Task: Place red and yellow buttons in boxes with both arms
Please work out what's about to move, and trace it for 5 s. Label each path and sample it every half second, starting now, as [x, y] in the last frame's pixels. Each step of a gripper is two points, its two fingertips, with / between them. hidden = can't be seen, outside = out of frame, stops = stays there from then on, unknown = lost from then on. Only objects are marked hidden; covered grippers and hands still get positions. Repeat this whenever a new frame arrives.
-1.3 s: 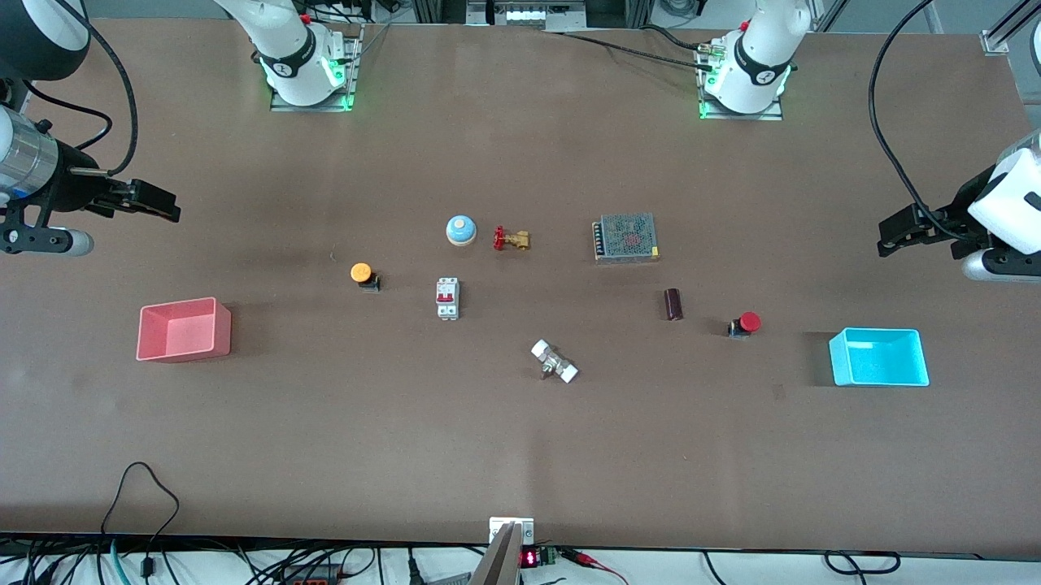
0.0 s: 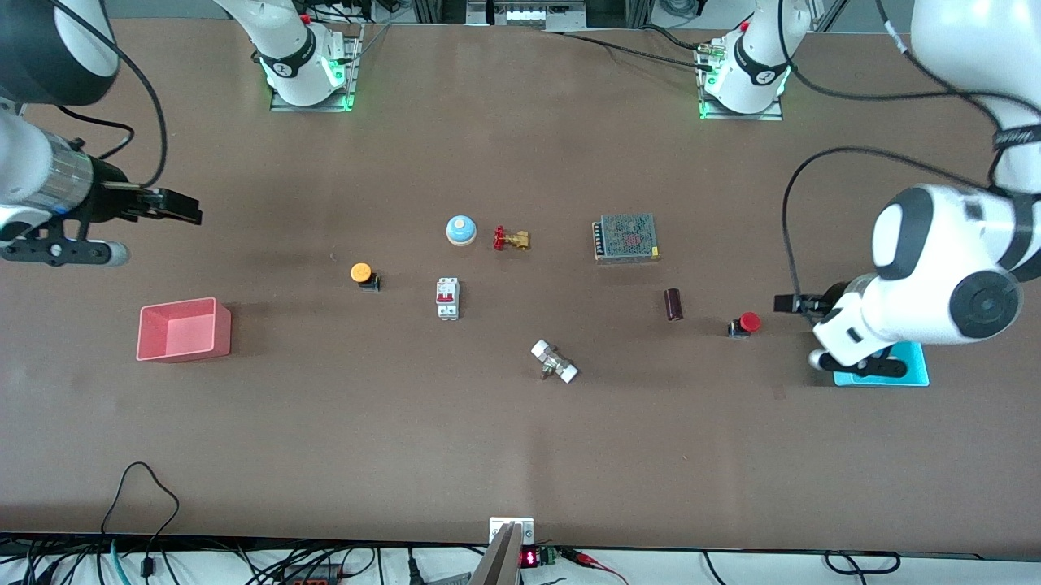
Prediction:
red push button: [743, 325] [743, 325] [743, 325] [745, 325] [783, 334] [871, 329] [888, 344] [888, 354] [882, 351] stops
yellow push button: [366, 276] [366, 276] [366, 276] [366, 276] [366, 276] [366, 276] [366, 276] [366, 276] [366, 276] [362, 278] [313, 292]
robot's left gripper: [780, 305]/[830, 310] [743, 322]/[787, 324] [724, 321]/[766, 322] [734, 321]/[753, 321] [762, 332]/[780, 331] [863, 329]/[881, 325] [879, 343]/[896, 339] [881, 354]/[898, 352] [875, 350]/[892, 348] [865, 347]/[882, 345] [872, 356]/[910, 353]
robot's right gripper: [138, 216]/[196, 219] [205, 241]/[257, 242] [280, 242]/[328, 248] [314, 268]/[360, 271] [328, 279]/[372, 281] [341, 277]/[383, 277] [340, 276]/[383, 276] [336, 279]/[379, 279] [344, 279]/[375, 279] [356, 280]/[372, 280] [271, 301]/[289, 300]

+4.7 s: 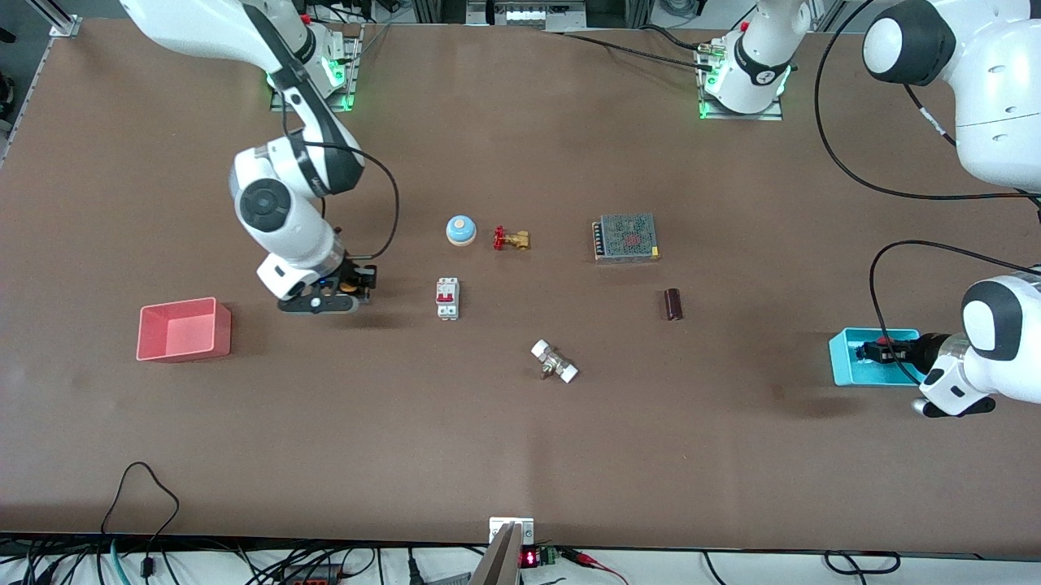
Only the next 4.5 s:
yellow push button: [356, 281] [280, 301] [203, 320] [185, 326] stops
robot's left gripper: [866, 348]/[888, 346] [885, 358]/[932, 355] [891, 340]/[948, 344] [891, 273]/[957, 275] [909, 222]/[977, 221] [893, 224]/[958, 224] [902, 215]/[969, 215] stops
robot's right gripper: [343, 291]/[360, 291] [200, 309]/[219, 308] [171, 330]/[188, 328] [172, 333]/[188, 329] [174, 330]/[190, 327] [173, 333]/[196, 328] [163, 335]/[199, 327] [140, 328]/[184, 316] [104, 260]/[164, 251] [99, 200]/[165, 194]

